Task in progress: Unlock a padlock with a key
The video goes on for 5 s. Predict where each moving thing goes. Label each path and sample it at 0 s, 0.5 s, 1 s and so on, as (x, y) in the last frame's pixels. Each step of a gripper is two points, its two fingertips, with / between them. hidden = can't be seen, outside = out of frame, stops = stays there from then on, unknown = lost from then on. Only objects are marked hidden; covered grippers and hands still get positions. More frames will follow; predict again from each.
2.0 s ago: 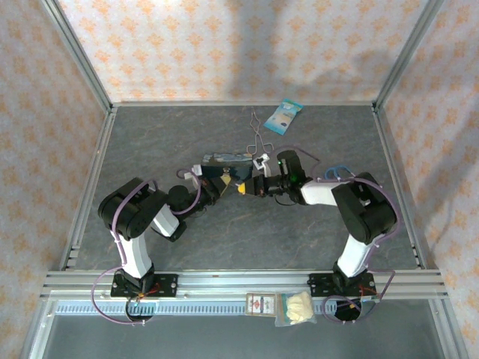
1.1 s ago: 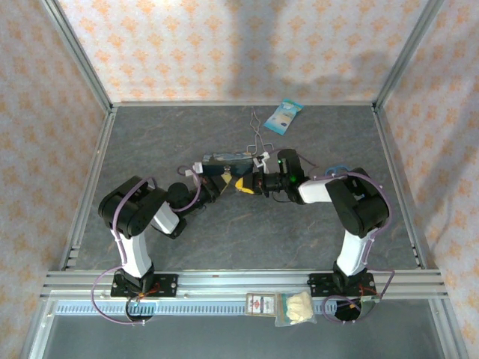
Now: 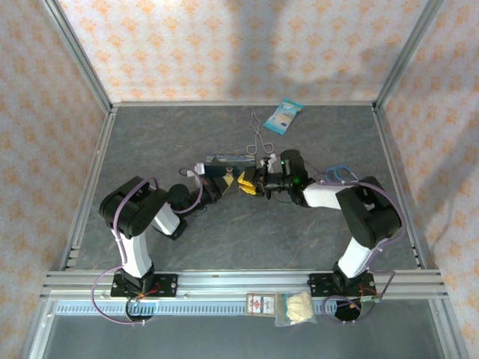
blue Starry Night tin box: (230, 168) (232, 168) (232, 168) (233, 168) (234, 168) (233, 168) (233, 168) (230, 170) (226, 172) (222, 173) (221, 173)
small black padlock: (231, 182) (232, 184) (232, 184) (233, 185) (234, 185) (233, 185) (233, 185) (230, 186) (226, 188) (222, 191) (221, 194)
small silver key: (240, 186) (242, 189) (243, 190) (244, 190) (244, 191) (243, 191) (242, 191) (240, 191) (236, 193) (232, 197) (231, 200)
robot's left gripper: (236, 181)/(236, 181) (237, 183)/(237, 183) (238, 184)/(238, 184) (239, 185)/(239, 185) (239, 185)/(239, 185) (238, 185)/(238, 185) (238, 185)/(238, 185) (235, 186)/(235, 186) (232, 186)/(232, 186) (227, 189)/(227, 189) (225, 190)/(225, 190)
robot's right gripper: (237, 182)/(239, 186) (243, 174)/(249, 176) (242, 182)/(247, 182) (240, 186)/(243, 187) (241, 189)/(244, 190) (242, 192)/(242, 192) (241, 193)/(241, 193) (238, 194)/(238, 194) (235, 193)/(235, 193) (234, 190)/(234, 197) (241, 179)/(249, 183)

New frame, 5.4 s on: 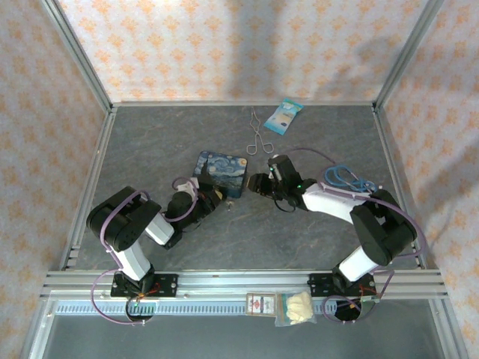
robot's left gripper: (224, 194)/(225, 194) (211, 196)/(217, 191) (172, 181)/(181, 169) (172, 177)/(180, 166) (174, 177)/(182, 166) (175, 177)/(182, 167) (178, 173)/(185, 164) (180, 171)/(185, 165) (203, 188)/(205, 185) (209, 195)/(210, 191) (216, 191)/(217, 186)
robot's right gripper: (246, 186)/(257, 187) (232, 186)/(243, 181) (201, 216)/(210, 206) (214, 207)/(223, 197) (215, 204)/(220, 198) (221, 193)/(221, 193) (227, 200)/(227, 200) (218, 195)/(219, 195) (215, 198)/(215, 197) stops

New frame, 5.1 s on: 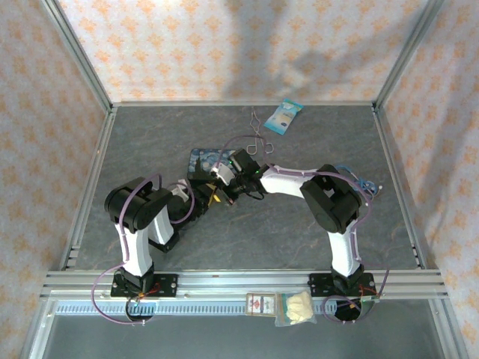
blue Starry Night tin box: (213, 169) (213, 169) (213, 169) (212, 169) (209, 169) (207, 168) (203, 169) (200, 170) (198, 170) (196, 169) (192, 168)
small black padlock: (218, 192) (217, 193) (216, 194) (215, 193) (210, 192) (202, 191) (198, 191) (193, 191) (190, 190) (188, 189) (186, 190)
small silver key: (229, 200) (228, 201) (228, 201) (226, 201) (221, 199) (213, 197) (209, 197) (205, 196) (202, 195) (199, 194) (198, 195)
robot's left gripper: (217, 190)/(218, 186) (219, 189)/(219, 189) (218, 190)/(218, 190) (216, 189)/(216, 189) (209, 189)/(209, 189) (201, 186)/(201, 186) (190, 184)/(190, 184) (193, 184)/(193, 184) (191, 187)/(191, 187) (188, 185)/(188, 185) (186, 186)/(186, 186)
robot's right gripper: (213, 197)/(213, 197) (214, 199)/(215, 196) (219, 175)/(229, 167) (224, 163)/(238, 162) (224, 166)/(237, 167) (224, 165)/(237, 166) (226, 162)/(239, 163) (212, 171)/(227, 172) (211, 172)/(225, 174) (211, 172)/(224, 174) (211, 164)/(224, 164)

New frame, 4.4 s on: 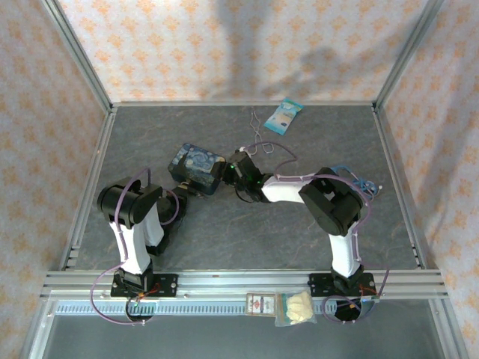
blue Starry Night tin box: (197, 169) (192, 168) (191, 169) (190, 170) (190, 170) (192, 170) (196, 166) (203, 161) (204, 162) (205, 161) (208, 159)
small black padlock: (189, 189) (186, 189) (186, 191) (186, 191) (183, 190) (183, 191) (188, 188) (196, 183) (197, 184) (198, 184) (203, 183)
robot's left gripper: (189, 185)/(189, 185) (186, 186)/(186, 186) (187, 188)/(187, 188) (186, 188)/(186, 188) (183, 187)/(183, 187) (180, 185)/(180, 185) (174, 185)/(174, 185) (180, 182)/(181, 175) (182, 176)/(183, 169) (170, 132)/(174, 127) (183, 149)/(186, 143)
robot's right gripper: (211, 172)/(224, 174) (211, 165)/(224, 166) (211, 164)/(228, 164) (198, 170)/(217, 170) (201, 169)/(218, 169) (204, 169)/(220, 170) (207, 166)/(223, 167) (212, 160)/(230, 158) (214, 159)/(234, 152) (202, 183)/(220, 169) (187, 201)/(203, 187)

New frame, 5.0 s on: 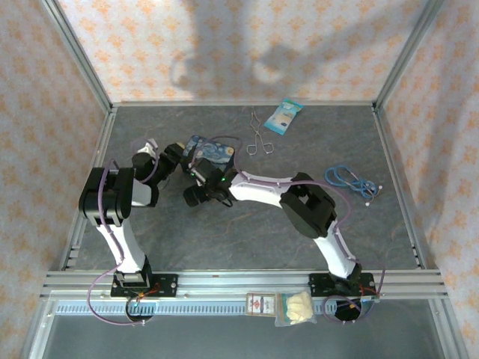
blue Starry Night tin box: (208, 159) (212, 157) (216, 155) (219, 153) (219, 153) (219, 153) (219, 152) (216, 156) (212, 161) (208, 162) (208, 162)
small black padlock: (203, 183) (211, 180) (218, 177) (223, 175) (224, 175) (224, 174) (223, 174) (221, 178) (220, 182) (214, 185) (213, 186)
robot's left gripper: (183, 149)/(187, 144) (193, 153)/(194, 149) (189, 138)/(192, 134) (193, 136)/(198, 132) (195, 140)/(200, 136) (197, 142)/(202, 138) (198, 141)/(202, 138) (199, 142)/(203, 139) (185, 153)/(191, 148) (181, 166)/(188, 161) (190, 184)/(195, 178)
robot's right gripper: (187, 201)/(203, 187) (204, 188)/(218, 172) (213, 182)/(230, 172) (217, 181)/(236, 173) (222, 178)/(235, 173) (222, 176)/(230, 171) (222, 176)/(228, 171) (223, 180)/(229, 173) (221, 183)/(225, 176) (214, 188)/(218, 182) (211, 191)/(216, 186)

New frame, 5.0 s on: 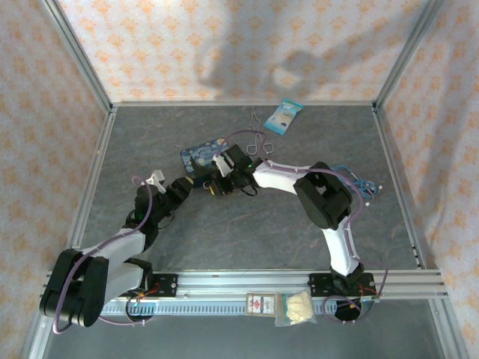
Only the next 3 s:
small black padlock: (213, 186) (232, 199) (249, 201) stops
small silver key: (223, 193) hidden hidden (260, 201) stops
robot's left gripper: (190, 184)/(195, 178) (183, 175)/(189, 168) (173, 166)/(180, 158) (147, 153)/(158, 142) (128, 160)/(146, 148) (126, 166)/(148, 156) (134, 170)/(159, 165)
robot's right gripper: (211, 191)/(216, 186) (232, 203)/(238, 199) (245, 205)/(258, 200) (252, 171)/(277, 164) (312, 162)/(338, 162) (319, 160)/(346, 162) (325, 164)/(352, 167)

